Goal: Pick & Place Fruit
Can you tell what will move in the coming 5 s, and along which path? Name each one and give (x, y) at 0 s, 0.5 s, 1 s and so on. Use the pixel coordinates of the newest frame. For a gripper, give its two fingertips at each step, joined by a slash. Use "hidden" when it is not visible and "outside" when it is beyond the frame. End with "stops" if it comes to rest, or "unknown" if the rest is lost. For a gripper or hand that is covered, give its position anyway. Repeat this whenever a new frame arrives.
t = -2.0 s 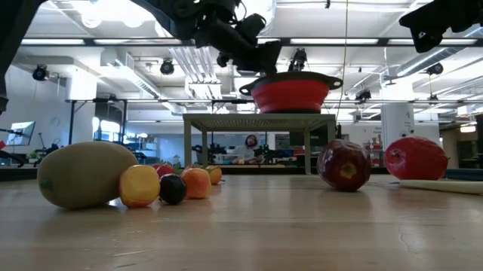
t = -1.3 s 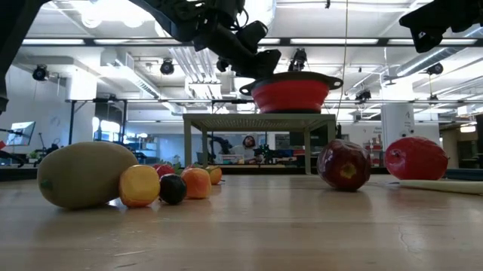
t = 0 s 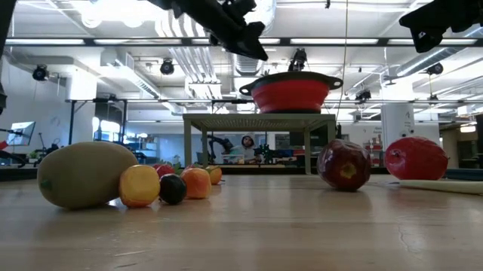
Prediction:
robot's left gripper: (255, 55)/(263, 57) (228, 47)/(235, 46) (186, 60)/(190, 60) (143, 85)/(145, 88) (119, 124)/(120, 129) (116, 141)/(121, 146) (115, 149)/(121, 153) (111, 160)/(116, 164) (111, 165)/(115, 171) (111, 169)/(114, 175) (113, 170)/(115, 174)

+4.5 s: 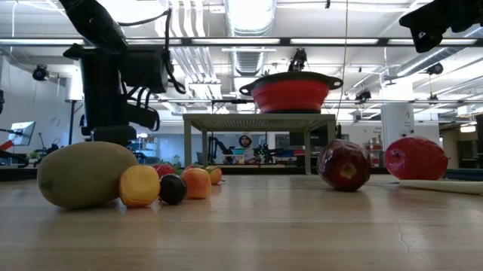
small orange toy carrot: hidden hidden hidden (155, 150) (187, 126) (230, 87) (253, 42) (249, 46) (253, 59) (263, 69) (270, 76)
robot's left gripper: (111, 169)/(114, 175) (113, 170)/(115, 174) (113, 169)/(116, 173) (142, 152)/(145, 155) (181, 128)/(184, 126) (230, 93)/(233, 87) (259, 38)/(264, 32) (245, 48)/(251, 44) (249, 61)/(255, 58) (264, 74)/(271, 72) (265, 75)/(272, 73)

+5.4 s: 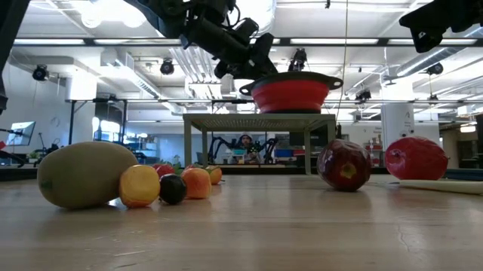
robot's left gripper: (263, 77)/(275, 74) (262, 74)/(276, 71) (243, 63)/(257, 61) (218, 62)/(232, 63) (194, 49)/(208, 51) (168, 62)/(181, 69) (145, 63)/(158, 74) (136, 95)/(153, 102) (119, 104)/(139, 111) (113, 130)/(133, 137) (104, 137)/(124, 145)

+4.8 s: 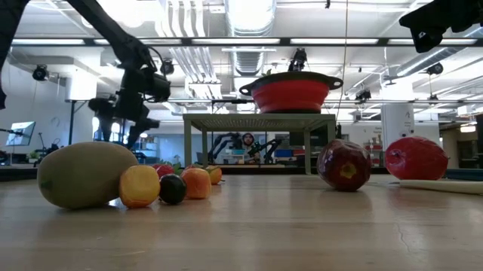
dark round avocado: hidden hidden hidden hidden hidden hidden hidden (139, 143) (162, 102) (208, 53) (235, 39)
robot's left gripper: (106, 135)/(125, 143) (105, 141)/(125, 148) (103, 151)/(123, 160) (104, 155)/(124, 163) (105, 158)/(124, 166) (105, 159)/(123, 167) (108, 160)/(124, 166) (127, 154)/(144, 152) (160, 112)/(172, 98) (219, 59)/(223, 40) (239, 48)/(244, 34)

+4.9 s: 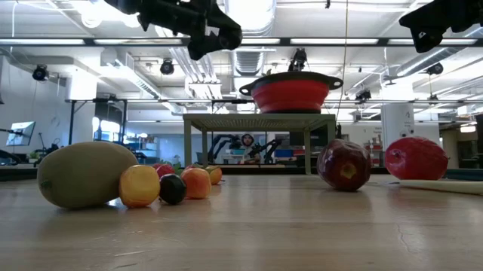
dark round avocado: (229, 36) (255, 51) (273, 60) (275, 68) (271, 80) hidden hidden hidden hidden hidden hidden
robot's left gripper: (235, 44)/(240, 29) (260, 57)/(265, 45) (278, 63)/(285, 53) (278, 70)/(285, 63) (268, 81)/(276, 79) (268, 69)/(280, 65) (262, 54)/(274, 44) (249, 61)/(255, 47) (246, 49)/(248, 28) (236, 53)/(236, 24) (189, 116)/(181, 102)

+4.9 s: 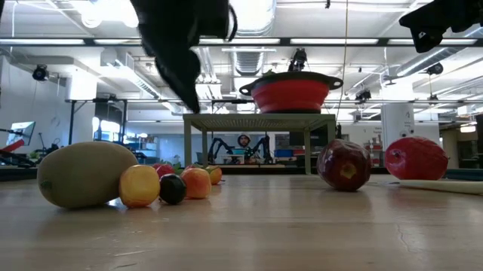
red strawberry with green leaves: (163, 172) (163, 172) (163, 172) (163, 172) hidden hidden hidden hidden hidden (207, 109) (262, 36)
robot's left gripper: (196, 110)/(191, 94) (189, 110)/(174, 100) (175, 119)/(183, 115) (152, 151)/(171, 151) (158, 171)/(176, 171) (156, 177)/(170, 180) (160, 177)/(174, 178) (160, 178)/(172, 178) (160, 177)/(168, 175) (215, 123)/(219, 109) (283, 18)/(289, 7)

